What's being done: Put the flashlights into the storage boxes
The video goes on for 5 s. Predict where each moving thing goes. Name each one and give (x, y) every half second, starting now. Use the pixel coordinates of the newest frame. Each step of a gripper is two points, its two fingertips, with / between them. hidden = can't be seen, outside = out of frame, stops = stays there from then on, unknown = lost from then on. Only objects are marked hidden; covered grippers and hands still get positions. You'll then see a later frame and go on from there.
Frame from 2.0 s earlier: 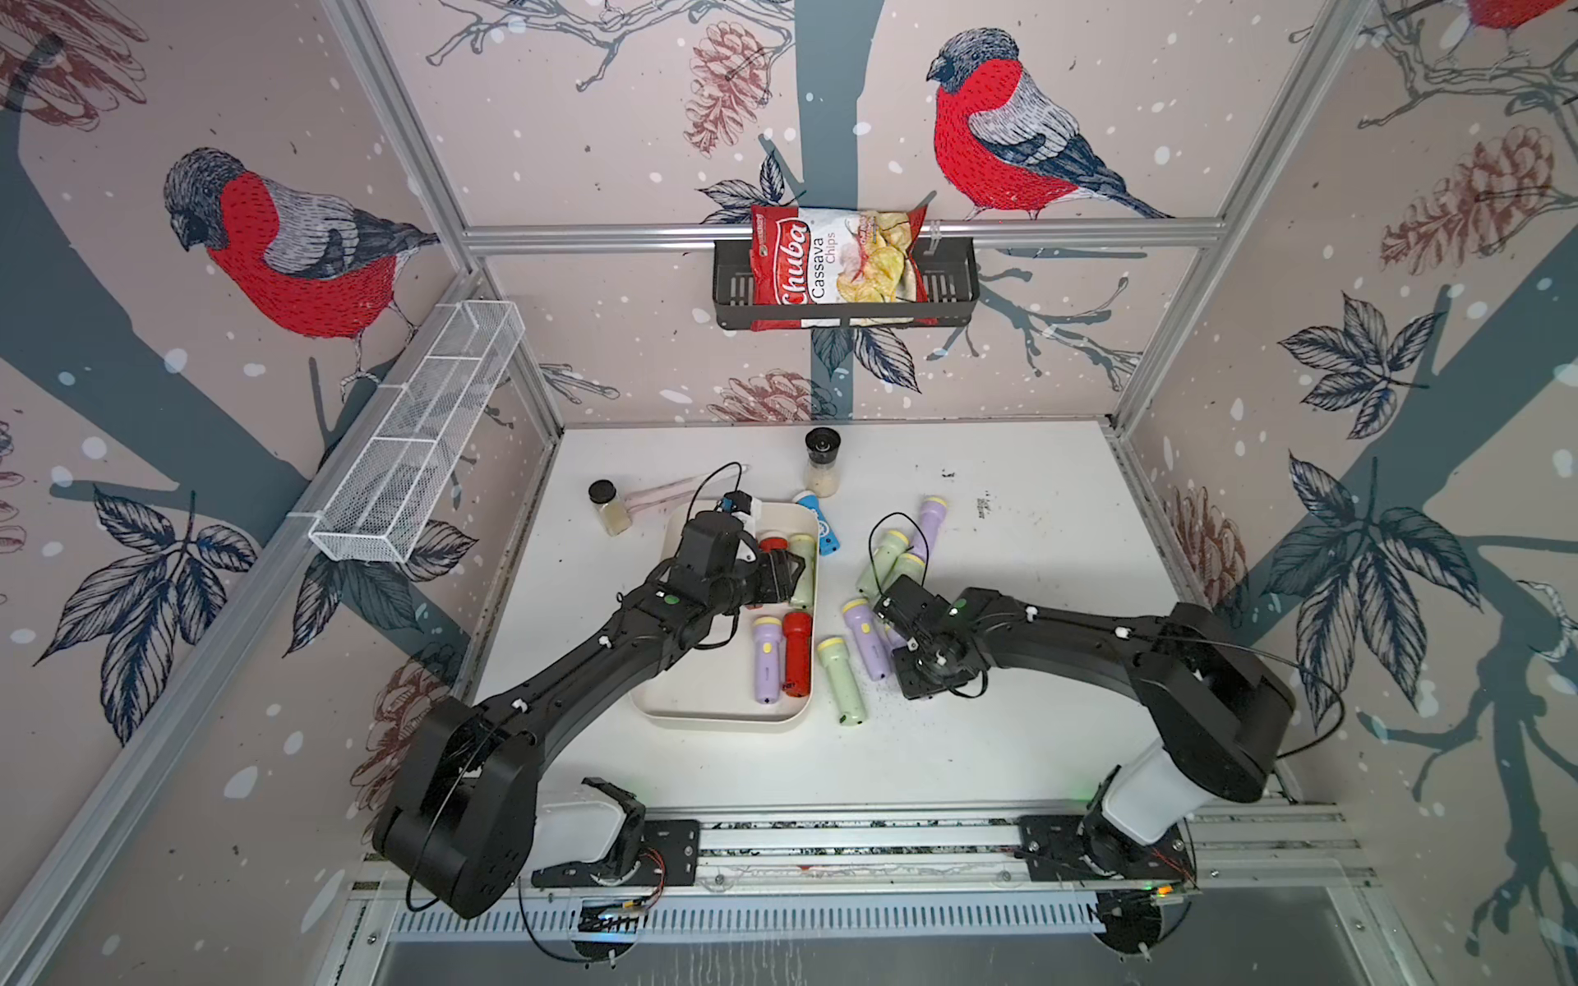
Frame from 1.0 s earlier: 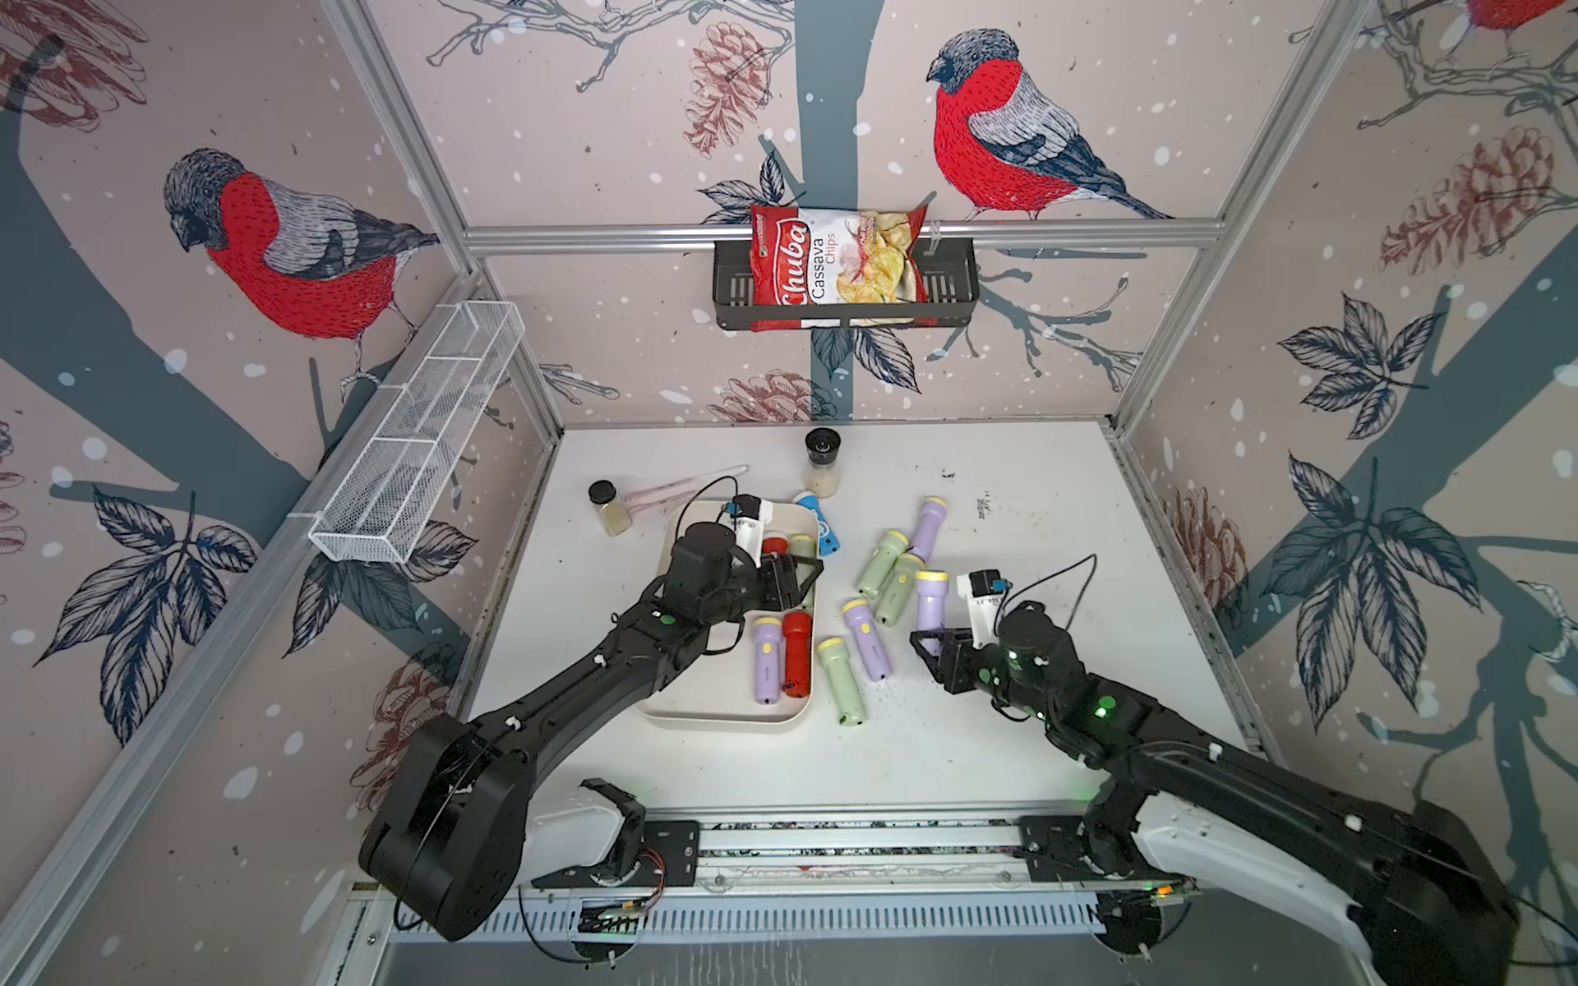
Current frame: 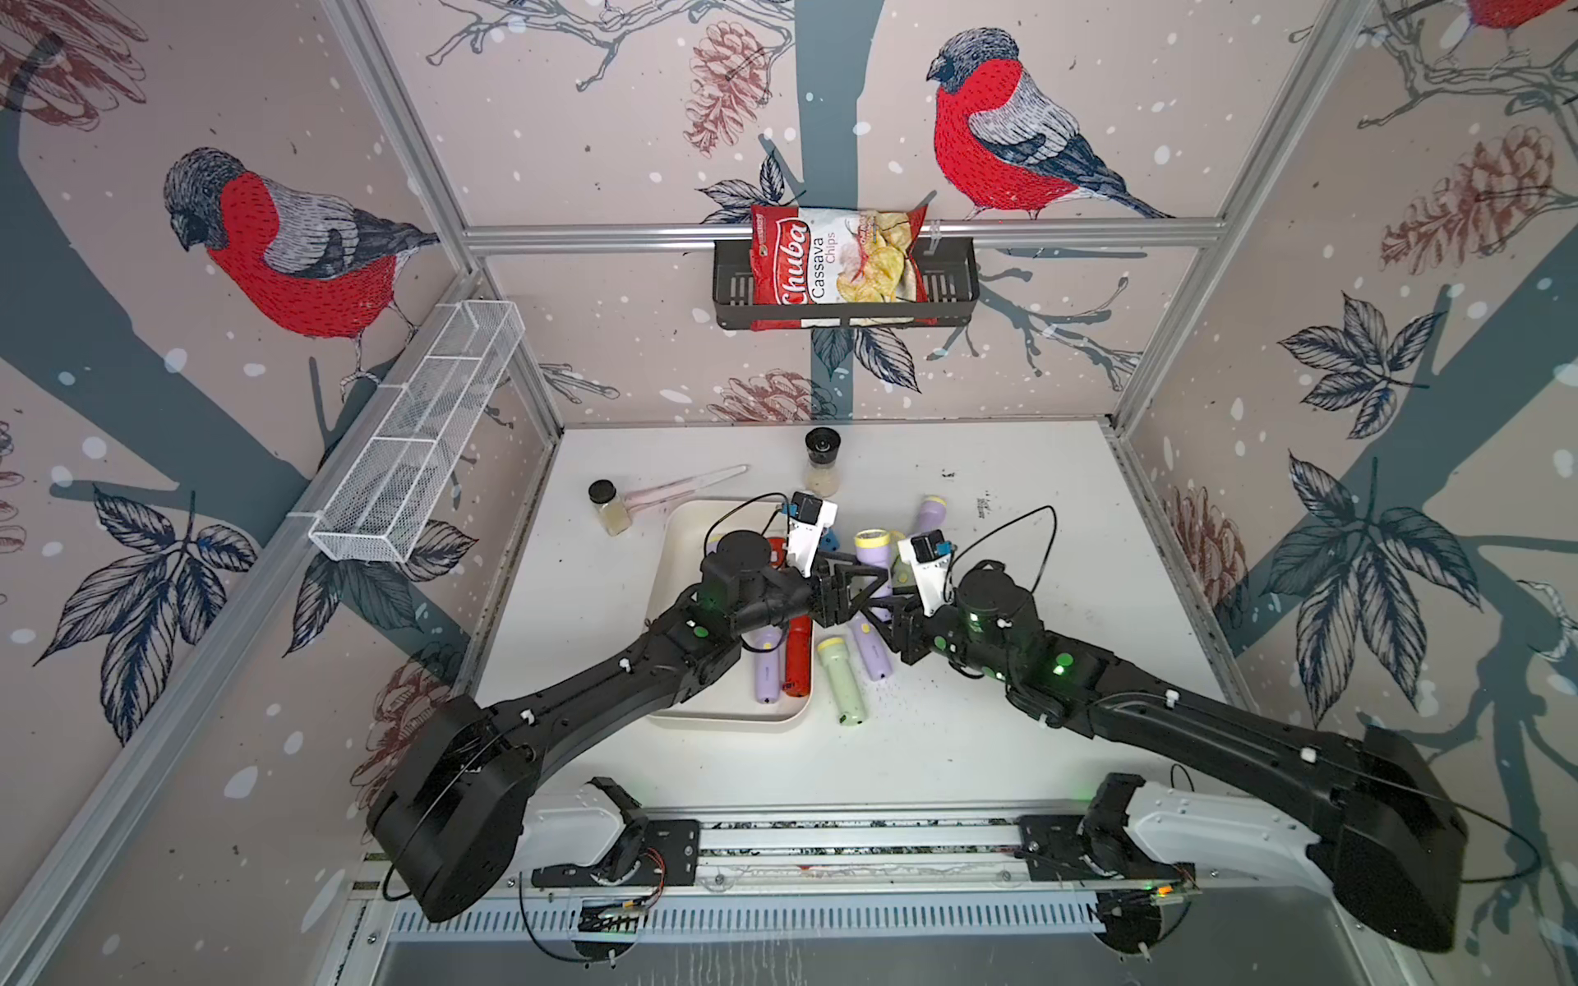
purple flashlight: (875, 569) (858, 569) (851, 572) (779, 606) (735, 641) (731, 651) stops
robot's left gripper: (864, 561)/(886, 574) (856, 553)/(878, 561) (845, 552)/(866, 558) (768, 576)/(793, 575) (723, 630)/(751, 627) (714, 633)/(742, 631) (720, 642)/(748, 640) (722, 646)/(749, 644) (727, 643)/(760, 638) (721, 639)/(762, 632) (717, 610)/(772, 602)
robot's right gripper: (861, 604)/(879, 594) (844, 604)/(865, 593) (838, 607)/(859, 594) (831, 618)/(883, 588) (832, 617)/(883, 591) (837, 616)/(889, 592) (838, 616)/(890, 593) (836, 614)/(888, 591) (836, 614)/(889, 591) (837, 614)/(889, 591) (836, 594)/(890, 574)

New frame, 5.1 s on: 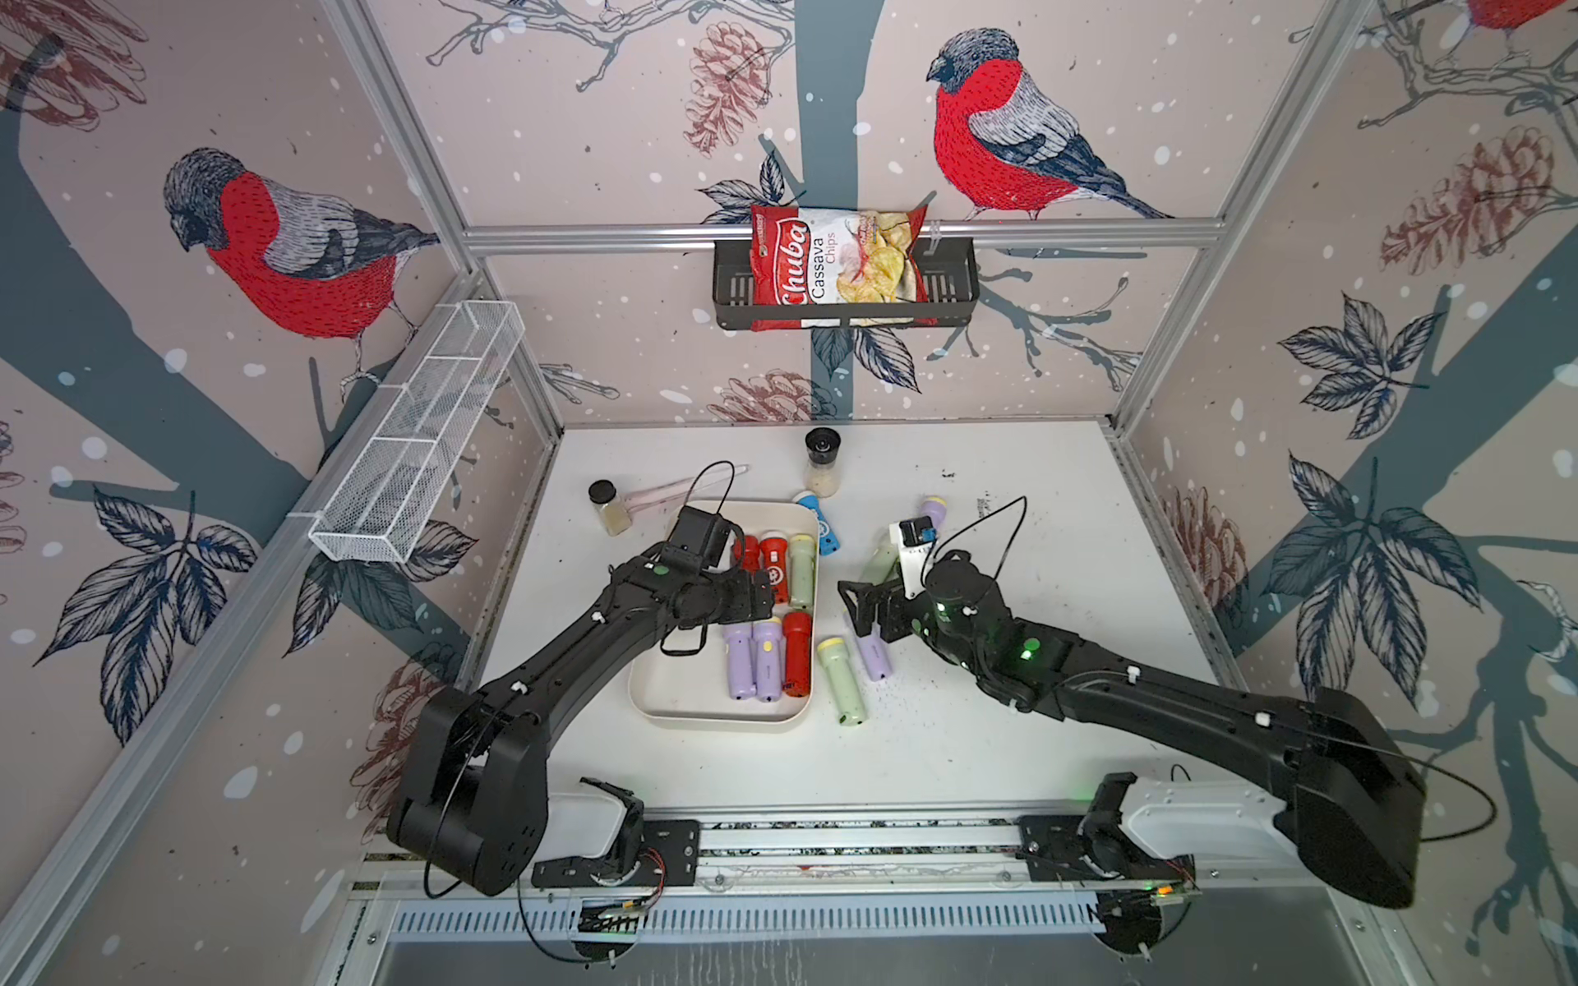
purple flashlight: (927, 528) (927, 528) (927, 528) (931, 528) (937, 531) (948, 538) (938, 554) (910, 581) (887, 610) (866, 618) (850, 620)
robot's left gripper: (717, 607)/(772, 599) (719, 557)/(773, 555) (720, 543)/(773, 541) (719, 542)/(772, 539) (719, 542)/(772, 539) (726, 539)/(777, 537) (744, 550)/(791, 548) (781, 580)/(822, 582) (814, 598)/(851, 609) (839, 602)/(870, 615) (837, 595)/(860, 603)
robot's right gripper: (841, 584)/(896, 566) (894, 512)/(949, 519) (898, 525)/(947, 539) (918, 540)/(946, 548) (924, 544)/(946, 549) (936, 551)/(958, 556) (926, 578)/(947, 579) (901, 611)/(921, 604) (881, 646)/(899, 634) (857, 661)/(874, 646) (842, 655)/(860, 639)

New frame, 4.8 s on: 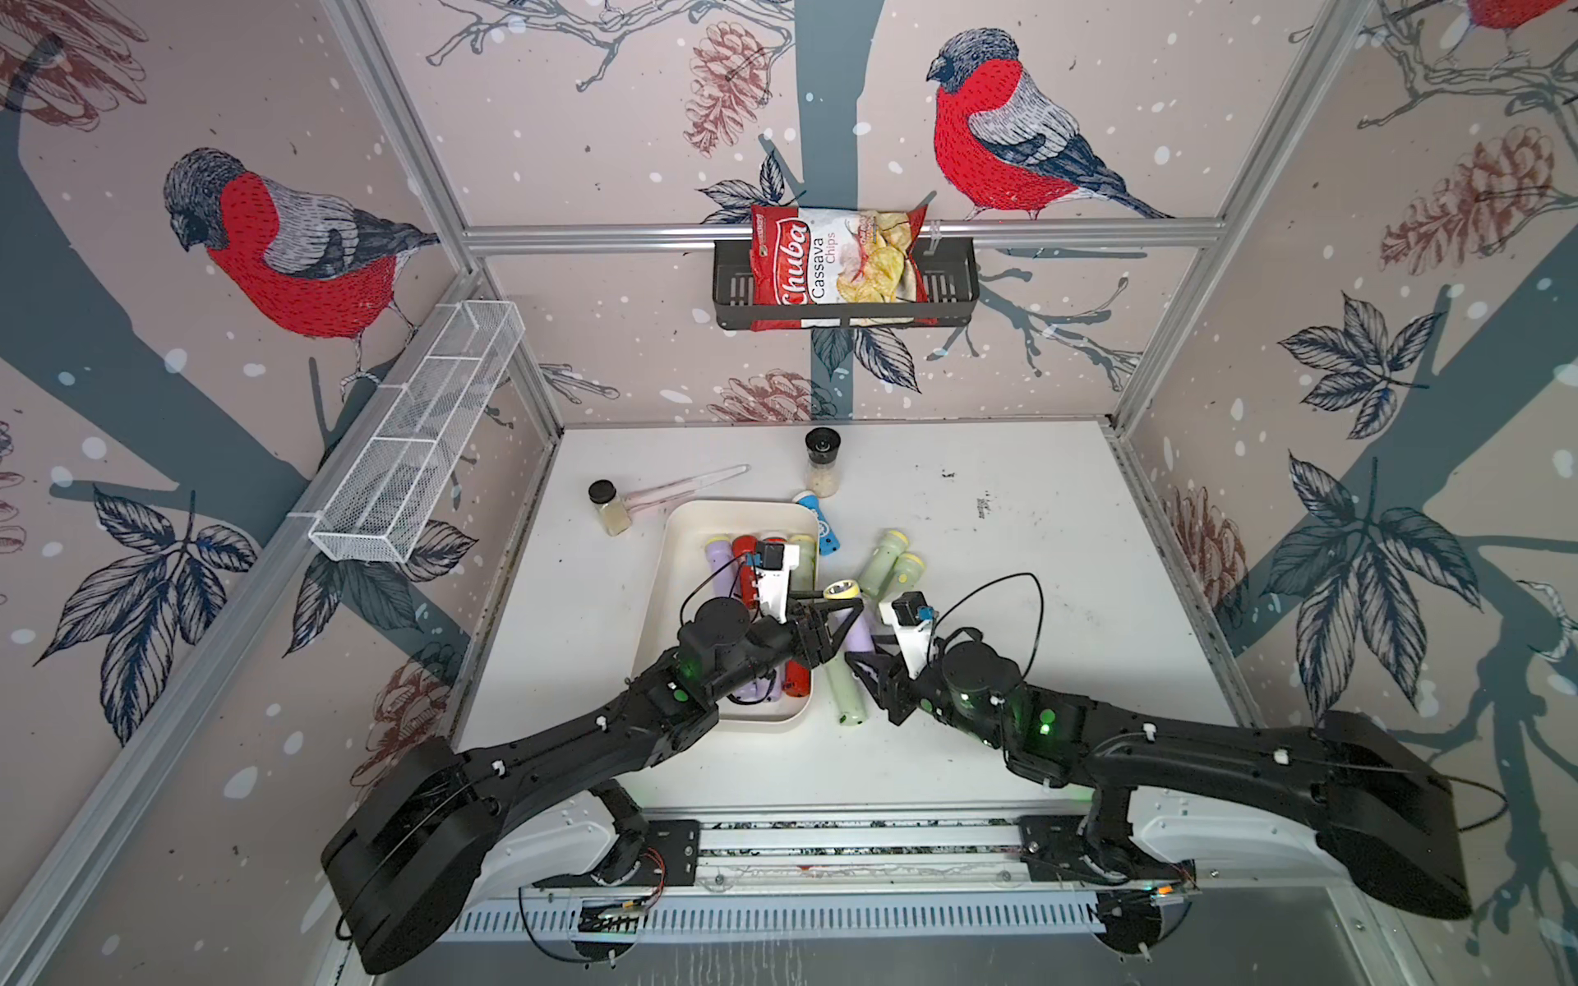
purple flashlight: (853, 621) (846, 619) (772, 616) (712, 630) (707, 648) stops
robot's left gripper: (837, 595)/(861, 604) (834, 593)/(852, 598) (754, 586)/(780, 583) (691, 601)/(719, 599) (693, 621)/(721, 621) (689, 629)/(724, 628) (677, 625)/(719, 617) (665, 630)/(710, 612) (694, 644)/(733, 625) (699, 640)/(737, 620) (686, 617)/(727, 601)
robot's right gripper: (847, 656)/(865, 641) (840, 653)/(859, 636) (837, 648)/(884, 615) (841, 646)/(888, 615) (846, 642)/(893, 613) (852, 644)/(898, 616) (861, 642)/(907, 615) (862, 646)/(909, 619) (862, 647)/(908, 620) (861, 645)/(907, 619) (871, 628)/(920, 606)

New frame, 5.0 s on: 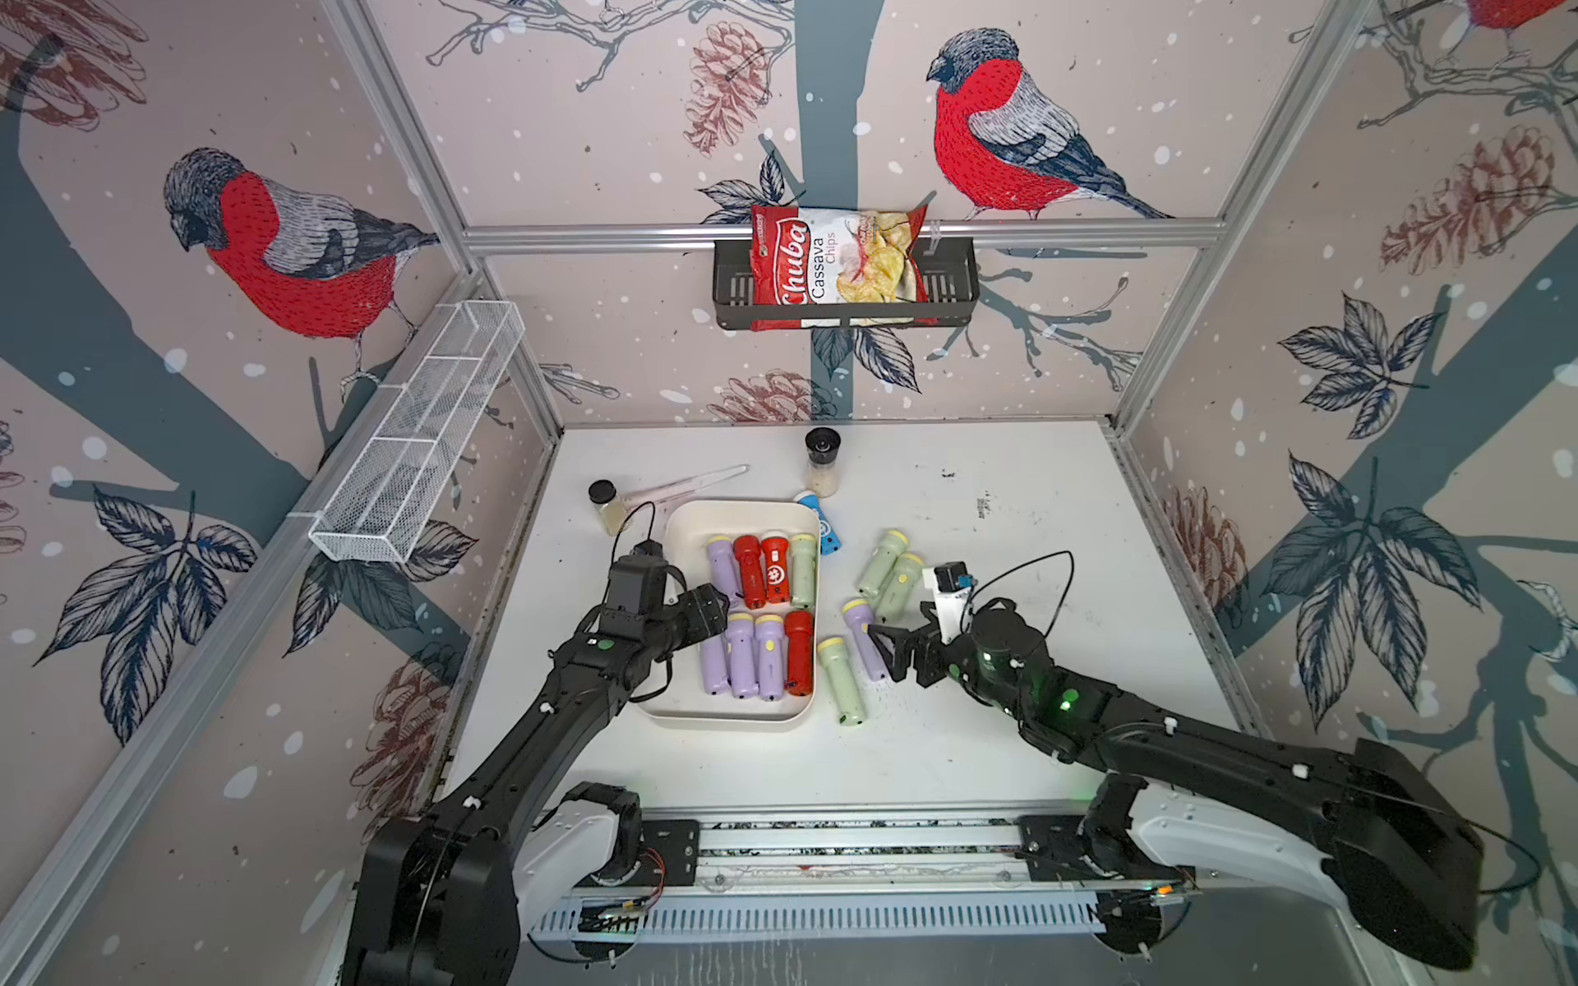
green flashlight: (880, 562) (880, 562) (880, 562) (880, 562) (880, 562) (880, 561) (879, 554) (866, 543) (811, 540) (730, 556) (686, 567)
robot's left gripper: (686, 618)/(727, 601) (716, 591)/(756, 584) (793, 565)/(831, 569) (881, 564)/(912, 574) (862, 556)/(890, 562) (864, 566)/(890, 572) (866, 567)/(886, 571) (865, 549)/(886, 553) (811, 557)/(833, 559) (700, 600)/(723, 597) (678, 590)/(700, 585)
robot's right gripper: (870, 628)/(920, 606) (928, 580)/(983, 581) (955, 580)/(1007, 592) (970, 589)/(1021, 602) (982, 601)/(1032, 614) (981, 603)/(1031, 616) (981, 601)/(1030, 614) (964, 591)/(1011, 599) (898, 591)/(944, 586) (830, 586)/(876, 572) (821, 590)/(868, 575)

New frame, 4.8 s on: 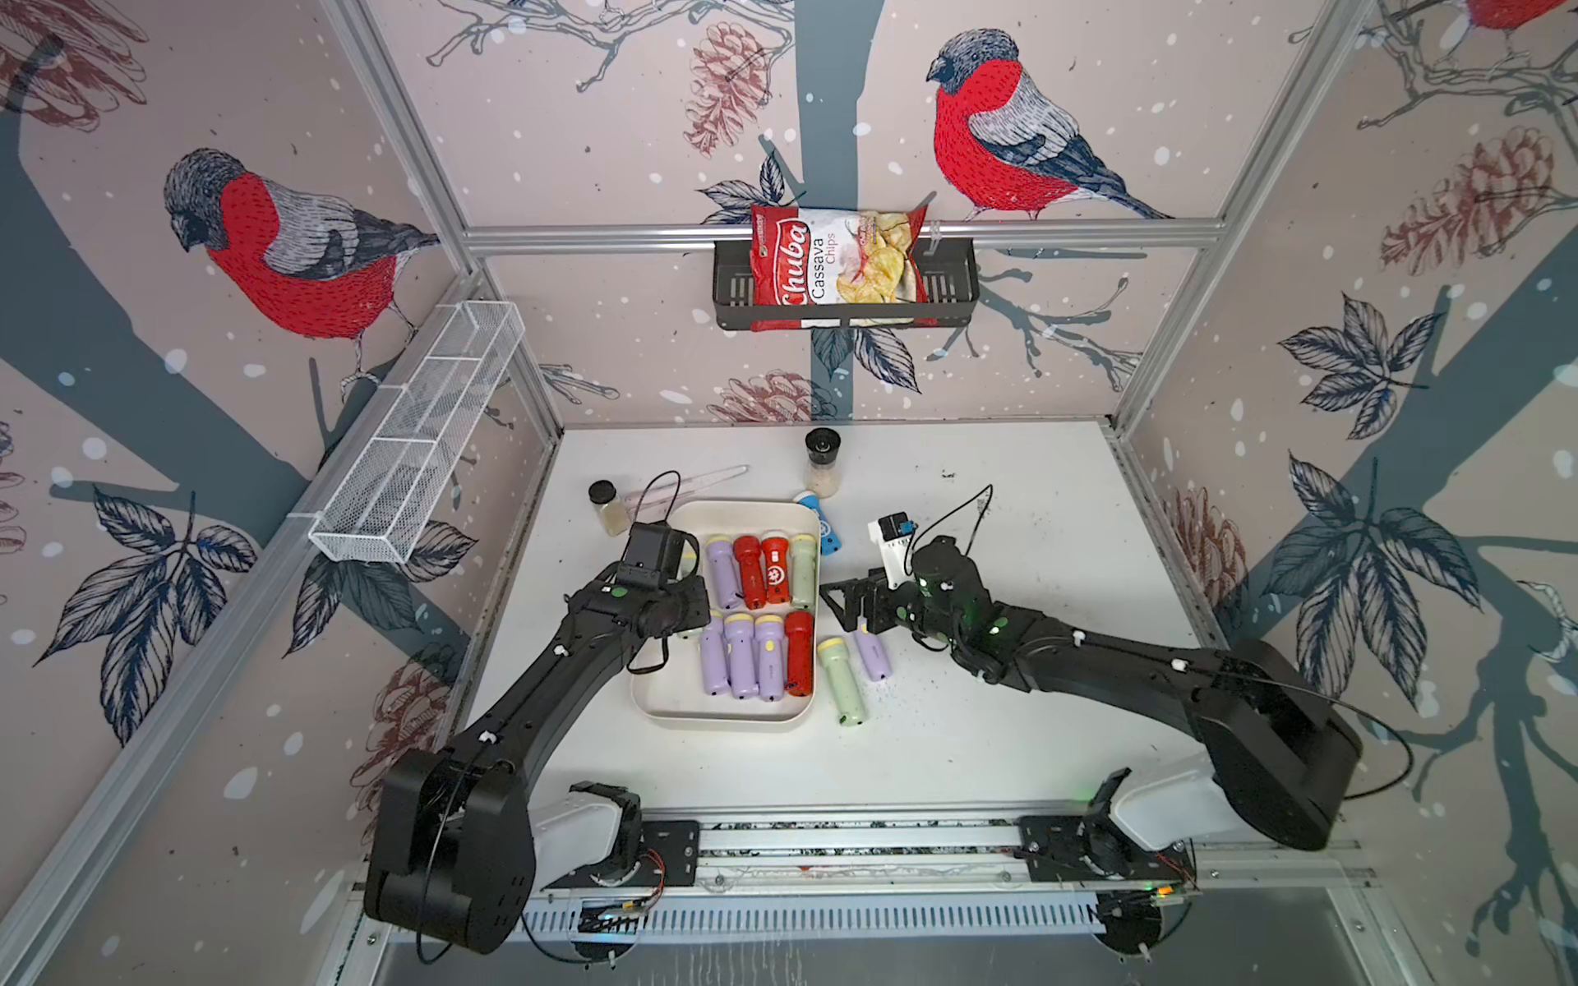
purple flashlight: (865, 638) (865, 638) (865, 638) (865, 638) (865, 638) (865, 638) (865, 638) (865, 638) (865, 638) (888, 611) (905, 598)
robot's left gripper: (679, 607)/(701, 602) (684, 574)/(707, 570) (684, 575)/(708, 570) (700, 549)/(726, 544) (756, 581)/(782, 581) (782, 597)/(807, 598) (778, 604)/(802, 605) (768, 604)/(792, 603) (770, 604)/(794, 602) (775, 600)/(798, 600) (806, 599)/(827, 614)
robot's right gripper: (821, 589)/(868, 574) (829, 590)/(877, 575) (841, 593)/(891, 578) (853, 584)/(904, 572) (891, 586)/(943, 586) (890, 610)/(943, 610) (875, 659)/(918, 651) (863, 678)/(900, 666) (864, 669)/(890, 661) (883, 646)/(904, 640) (906, 629)/(920, 619)

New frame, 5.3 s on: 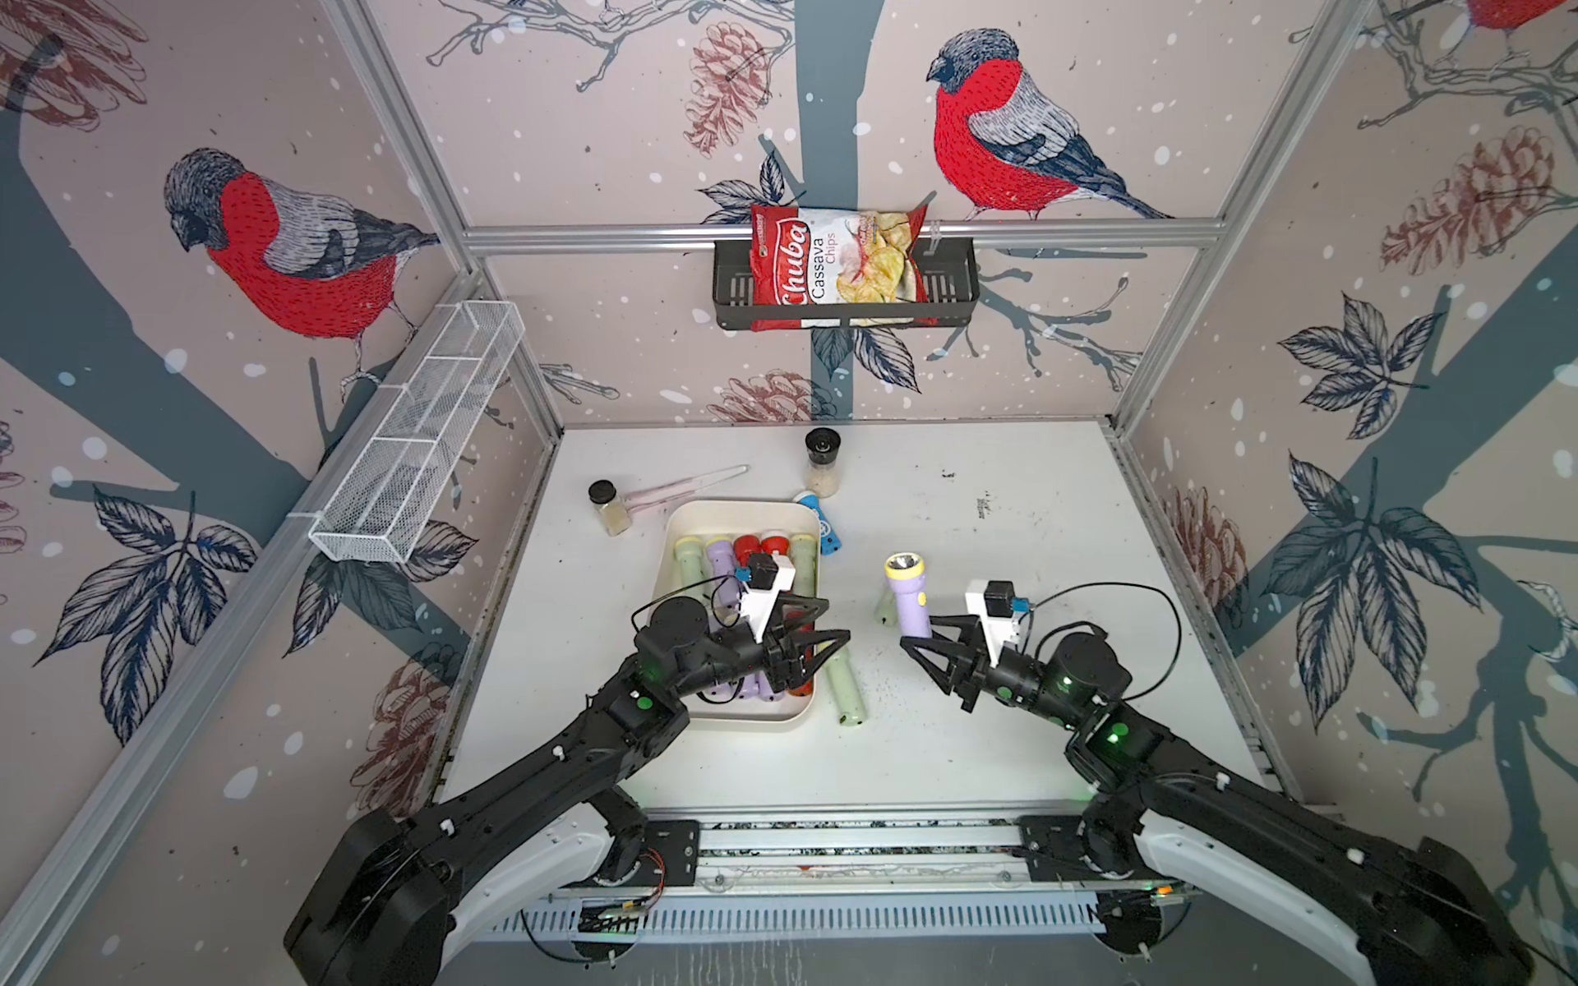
purple flashlight: (910, 599) (888, 626) (868, 636) (853, 631) (779, 608) (691, 631) (686, 656) stops
robot's left gripper: (829, 604)/(848, 633) (862, 622)/(873, 661) (875, 629)/(881, 662) (867, 629)/(874, 651) (766, 588)/(785, 589) (674, 648)/(696, 641) (669, 668)/(692, 662) (664, 638)/(696, 628) (705, 622)/(730, 614) (714, 614)/(739, 607) (713, 609)/(738, 602)
robot's right gripper: (902, 640)/(912, 621) (886, 666)/(891, 640) (872, 681)/(873, 653) (868, 685)/(874, 636) (877, 669)/(903, 613) (876, 670)/(903, 616) (876, 672)/(903, 618) (871, 669)/(899, 615) (838, 638)/(884, 611) (836, 696)/(885, 675) (841, 699)/(872, 685)

